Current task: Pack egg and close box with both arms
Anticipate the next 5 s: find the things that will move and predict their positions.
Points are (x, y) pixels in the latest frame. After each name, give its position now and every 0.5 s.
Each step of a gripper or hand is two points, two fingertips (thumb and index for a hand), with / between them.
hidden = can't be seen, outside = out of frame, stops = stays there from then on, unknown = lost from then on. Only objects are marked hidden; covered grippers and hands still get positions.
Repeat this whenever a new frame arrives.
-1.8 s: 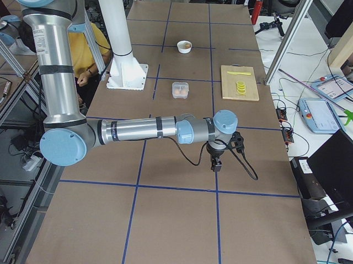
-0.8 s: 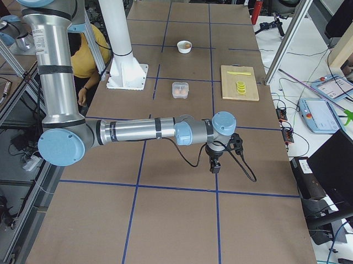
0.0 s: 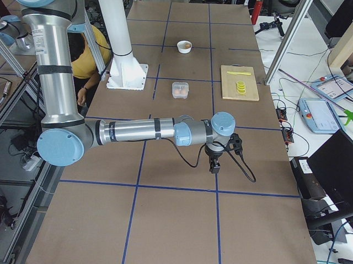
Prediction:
hand on the left: outside outside outside outside (76, 91)/(77, 97) (73, 82)/(73, 85) outside outside outside outside outside
robot's left gripper: outside/(202, 4) (203, 11)/(199, 15) (198, 28)/(192, 32) (192, 37)/(186, 42) (188, 41)/(182, 45) (187, 43)/(181, 47) (187, 44)/(182, 48) stops

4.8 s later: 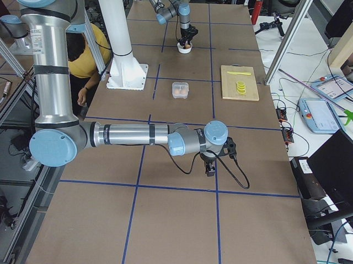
brown egg: (188, 46) (189, 43) (191, 41) (191, 48) (191, 58) (185, 69) (184, 74) (182, 76) (181, 78) (179, 81) (179, 81)
hand on the left: outside outside outside outside (79, 86)/(79, 90) (73, 86)/(74, 89) outside outside outside (73, 88)/(72, 91) (77, 72)/(78, 75)
hand on the right: (78, 101)/(79, 105) (78, 101)/(80, 105) (78, 101)/(80, 105) (78, 101)/(80, 105) (78, 101)/(79, 105) (78, 101)/(80, 105) (78, 101)/(80, 105) (77, 100)/(78, 104) (74, 98)/(75, 103) stops
robot's left gripper: (187, 46)/(183, 49) (188, 46)/(184, 48) (190, 41)/(187, 44) (194, 41)/(190, 44) (190, 57)/(187, 60) (182, 70)/(179, 72) (182, 74)/(178, 76) (183, 76)/(179, 79) (179, 79)/(175, 81) stops

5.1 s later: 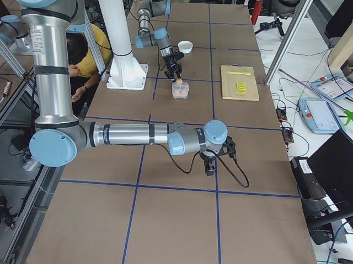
hand on the left: (78, 69)/(79, 71) outside outside outside outside outside (74, 89)/(74, 94) (73, 91)/(71, 96) (70, 94)/(68, 98) (66, 95)/(65, 99) (62, 96)/(62, 100)
hand on the right: (72, 97)/(72, 102) (72, 98)/(73, 102) (73, 98)/(73, 102) (73, 98)/(74, 103) outside outside outside outside (68, 97)/(63, 102) (67, 96)/(64, 100) (67, 96)/(65, 99)
robot's left gripper: (179, 81)/(175, 84) (179, 81)/(175, 84) (182, 78)/(173, 84) (184, 75)/(176, 81) (197, 60)/(190, 65) (207, 43)/(202, 48) (214, 31)/(208, 37) (214, 29)/(209, 35) (215, 28)/(209, 34) (215, 27)/(210, 32) (216, 19)/(210, 25)
robot's right gripper: (202, 154)/(207, 171) (202, 154)/(206, 171) (202, 154)/(206, 171) (202, 149)/(207, 166) (202, 130)/(204, 146) (196, 114)/(197, 128) (186, 102)/(185, 115) (183, 95)/(182, 108) (181, 80)/(179, 92) (181, 71)/(178, 83) (189, 79)/(186, 91)

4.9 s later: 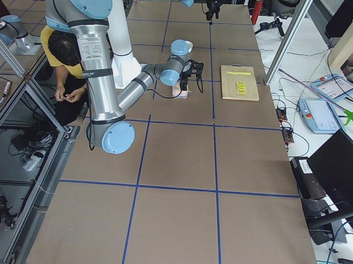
robot's left gripper: (216, 20)/(210, 25) (216, 12)/(211, 17) outside/(213, 5) outside outside outside outside outside outside stops
robot's right gripper: (189, 78)/(185, 90) (200, 92)/(197, 106) (213, 126)/(213, 142) (211, 151)/(212, 170) (210, 148)/(211, 166) (208, 149)/(209, 168) (205, 153)/(205, 171) (206, 151)/(207, 170) (210, 148)/(211, 167) (208, 148)/(209, 166) (208, 146)/(208, 164)

